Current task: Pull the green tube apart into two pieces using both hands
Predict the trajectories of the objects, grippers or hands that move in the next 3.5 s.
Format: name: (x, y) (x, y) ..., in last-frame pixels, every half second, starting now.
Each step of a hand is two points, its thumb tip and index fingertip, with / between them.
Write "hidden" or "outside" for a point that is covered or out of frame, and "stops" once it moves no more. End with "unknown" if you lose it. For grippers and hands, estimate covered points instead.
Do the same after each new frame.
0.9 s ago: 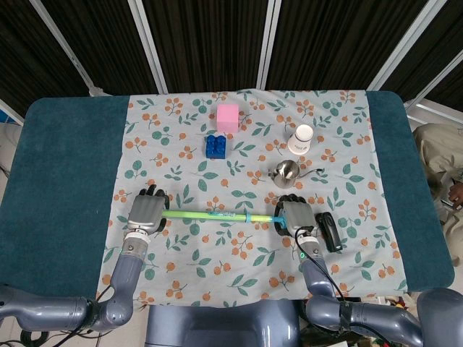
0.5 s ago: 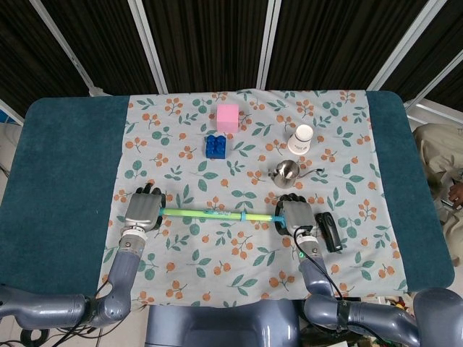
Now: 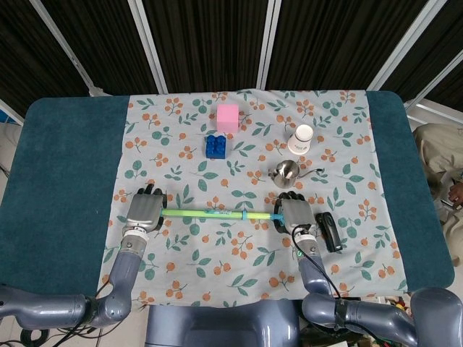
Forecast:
green and blue plunger tube: (217, 214) (216, 213) (215, 210) (215, 205) (218, 203) (222, 202) (225, 207) (226, 210)
left robot hand: (165, 204)/(159, 190) (164, 204)/(158, 190) (150, 202)/(144, 188) (135, 199)/(128, 185) (127, 198)/(119, 184) (127, 198)/(120, 184) (127, 214)/(127, 181) (119, 226)/(121, 178)
right robot hand: (276, 207)/(282, 194) (275, 205)/(281, 191) (286, 201)/(293, 187) (302, 195)/(309, 181) (316, 192)/(324, 177) (324, 192)/(332, 178) (327, 203)/(332, 175) (331, 215)/(334, 171)

